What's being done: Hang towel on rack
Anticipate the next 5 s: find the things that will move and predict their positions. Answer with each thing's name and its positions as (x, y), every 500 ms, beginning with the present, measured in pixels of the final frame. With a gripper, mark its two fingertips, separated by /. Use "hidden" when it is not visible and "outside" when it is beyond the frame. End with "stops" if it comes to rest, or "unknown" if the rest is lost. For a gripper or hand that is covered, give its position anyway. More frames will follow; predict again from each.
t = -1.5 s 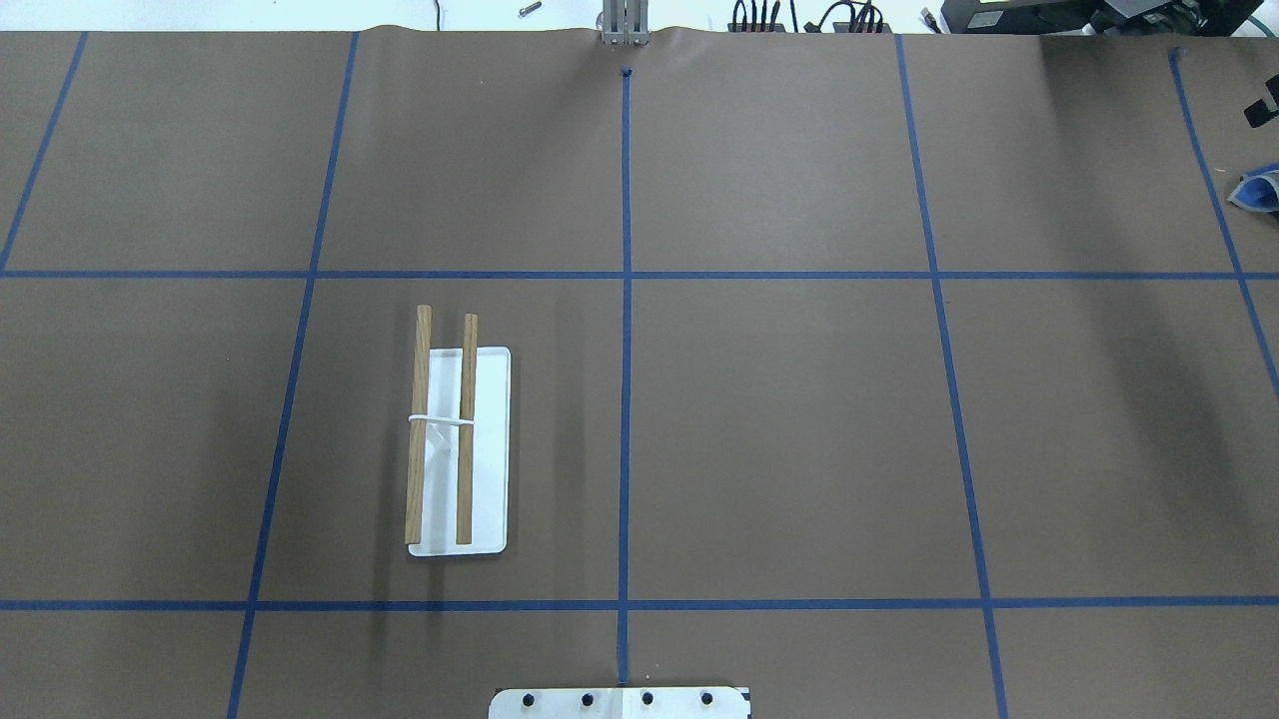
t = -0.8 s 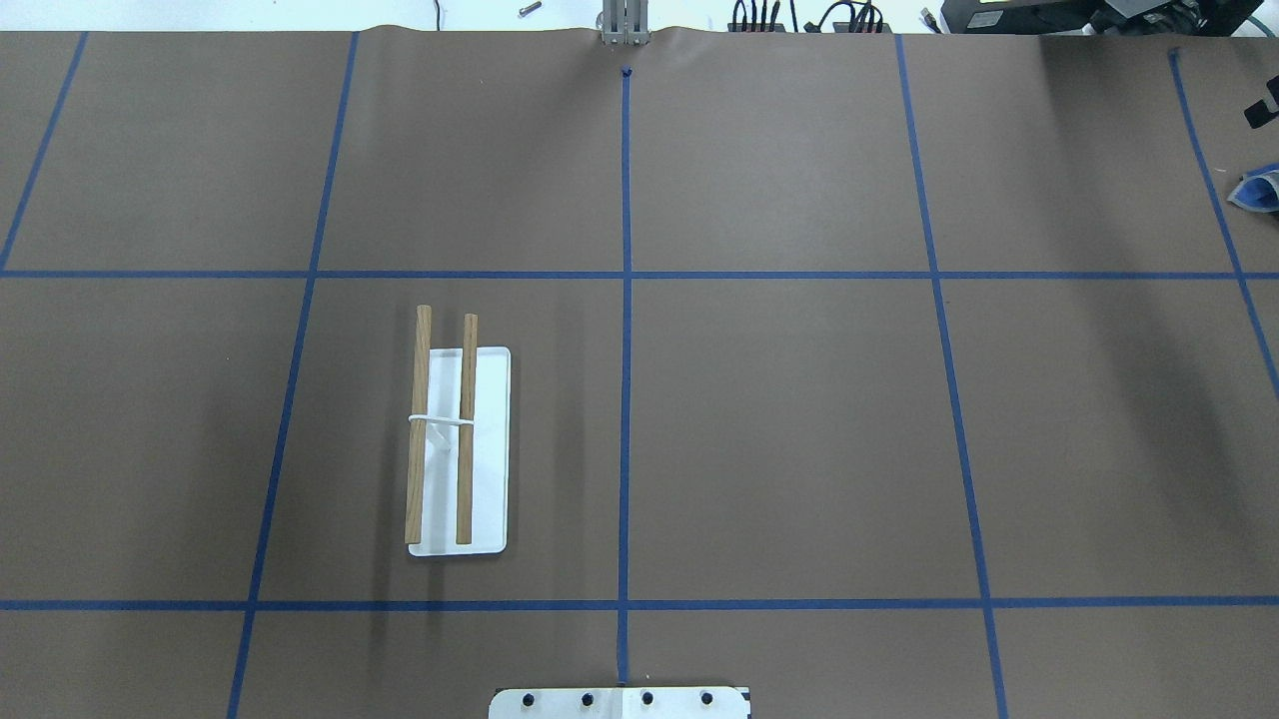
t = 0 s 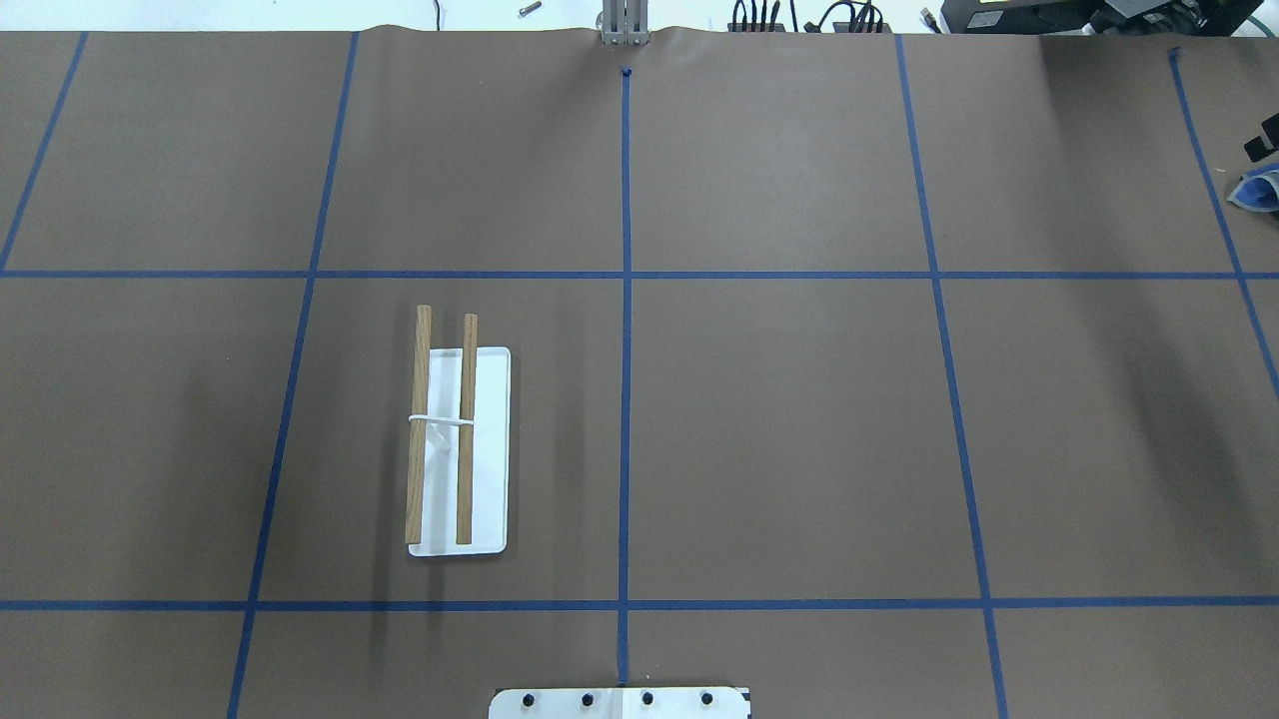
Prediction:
blue towel: (1263, 190) (1263, 190) (1263, 190) (1263, 190) (1263, 190) (1256, 181) (1238, 144) (1055, 130) (837, 156) (669, 181) (606, 189)
robot's left gripper: outside outside outside outside outside outside outside/(18, 196) (60, 151)/(121, 138) (245, 157)/(300, 107) (391, 186)/(433, 110) (456, 208)/(489, 122)
robot's right gripper: (1261, 151)/outside (1255, 176)/outside (1274, 198)/outside (1274, 217)/outside (1276, 210)/outside outside outside (1110, 77)/(1114, 77) (875, 110)/(879, 111) (707, 135)/(711, 138) (642, 140)/(645, 142)

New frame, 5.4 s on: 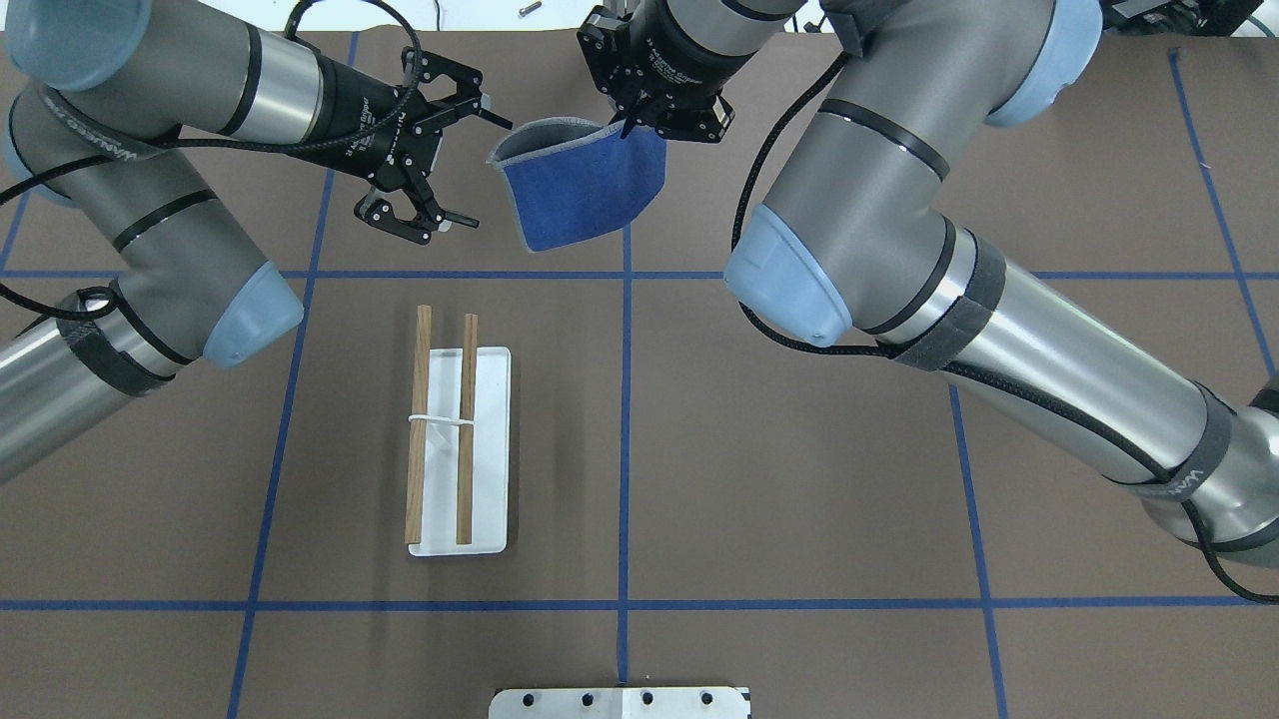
blue towel: (582, 182) (572, 187) (572, 195) (576, 202) (583, 196) (578, 185) (521, 197) (481, 215) (475, 205) (444, 120) (395, 71)
robot's left gripper: (474, 218)/(505, 130) (485, 219)/(515, 128) (500, 227)/(527, 146) (521, 197)/(526, 183) (524, 174)/(524, 172) (521, 130)/(522, 128) (506, 131)/(507, 130) (467, 158)/(468, 158) (455, 141)/(456, 141) (413, 58)/(414, 59) outside
robot's right gripper: (622, 129)/(626, 131) (611, 132)/(615, 135) (608, 134)/(611, 137) (603, 136)/(606, 138) (601, 132)/(640, 159) (631, 140)/(712, 196) (650, 139)/(732, 194) (679, 134)/(763, 183) (693, 115)/(778, 161) (708, 95)/(794, 139) (732, 76)/(818, 119)

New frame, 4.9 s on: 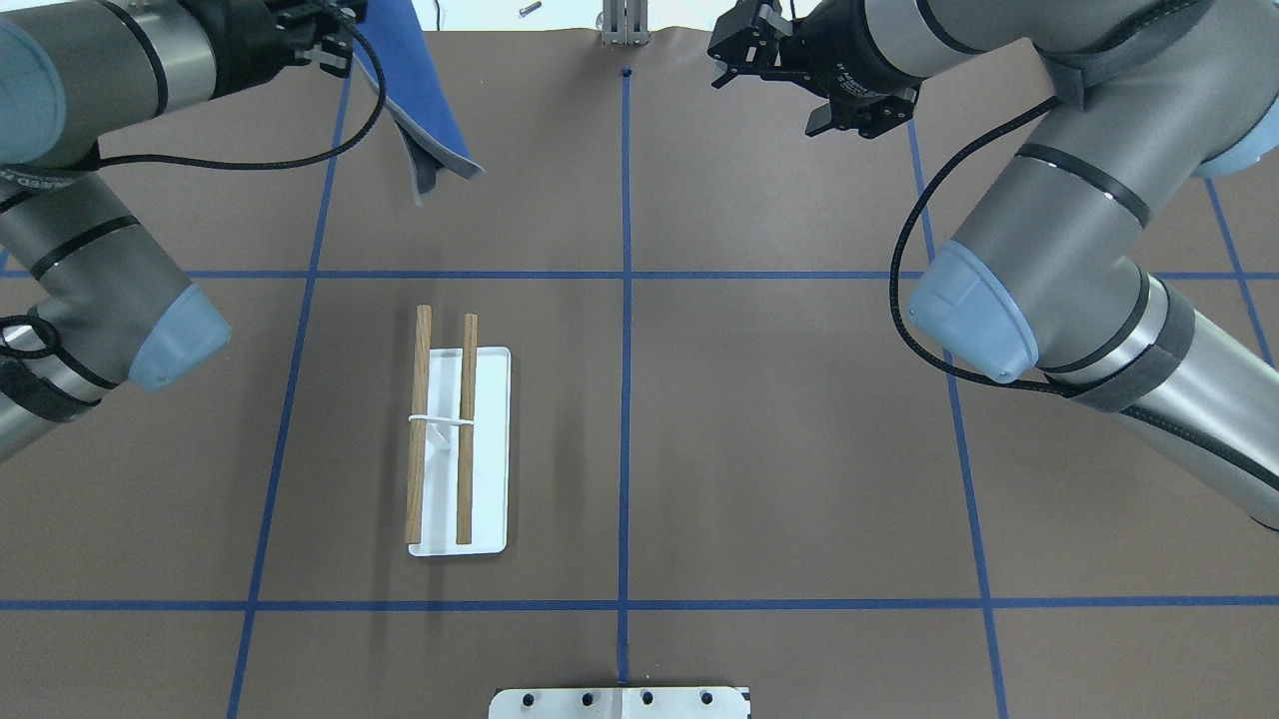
blue towel: (414, 84) (345, 36) (385, 100) (413, 174) (508, 280) (563, 388) (491, 424) (436, 437) (424, 432) (417, 425) (412, 421)
robot's left gripper: outside outside outside (390, 110)/(391, 110) (509, 199)/(510, 199) (539, 361)/(540, 361) (451, 404)/(452, 404) (375, 414)/(376, 414) (349, 391)/(349, 391) (338, 387)/(339, 388) (329, 382)/(331, 383)
robot's right gripper: (728, 79)/(814, 121) (742, 71)/(828, 114) (762, 78)/(847, 121) (777, 80)/(863, 122) (797, 88)/(882, 128) (815, 105)/(898, 141) (817, 111)/(899, 146) (828, 119)/(910, 153) (939, 139)/(1019, 169) (1045, 181)/(1129, 200) (1060, 183)/(1143, 200)

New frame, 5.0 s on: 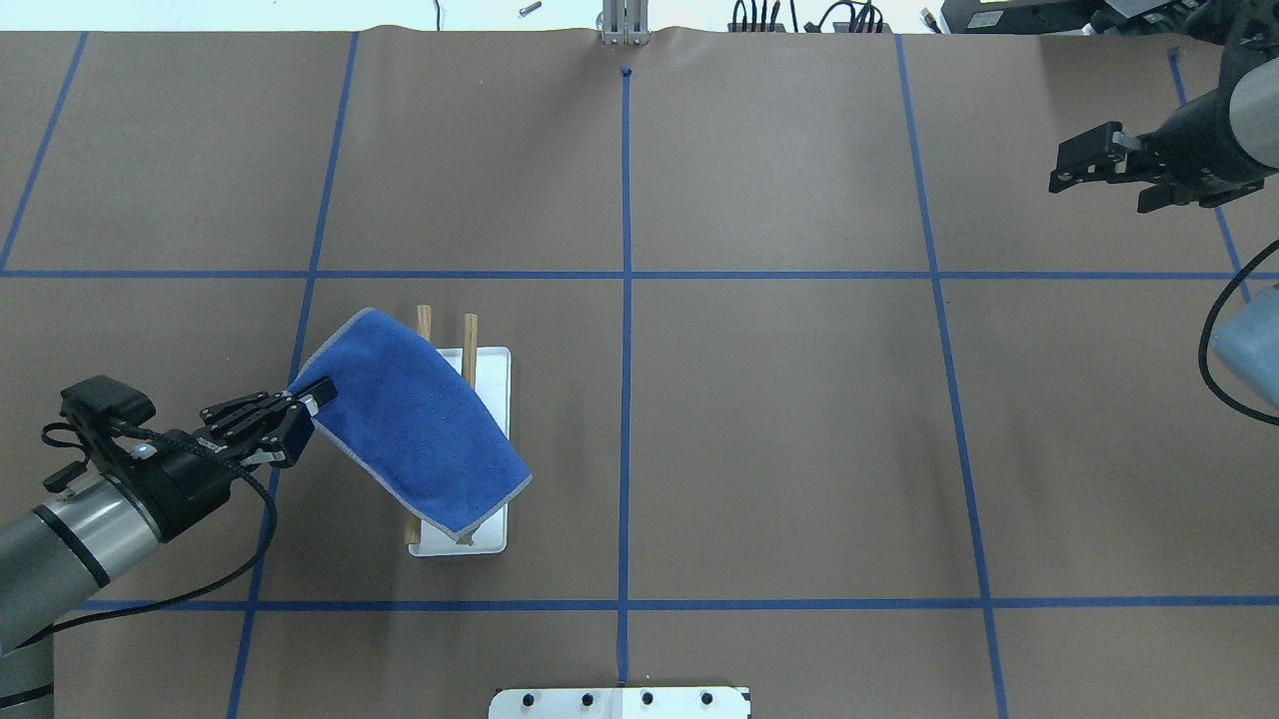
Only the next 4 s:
blue towel: (412, 421) (449, 440) stops
robot's left gripper: (329, 382)/(331, 383) (288, 373)/(333, 384) (209, 288)/(268, 295) (39, 117)/(119, 127) outside/(16, 109) outside outside outside outside
robot's right gripper: (1060, 183)/(1143, 200) (1061, 181)/(1145, 198) (1066, 182)/(1150, 198) (1085, 181)/(1170, 193) (1141, 172)/(1227, 177) (1218, 170)/outside (1267, 182)/outside stops

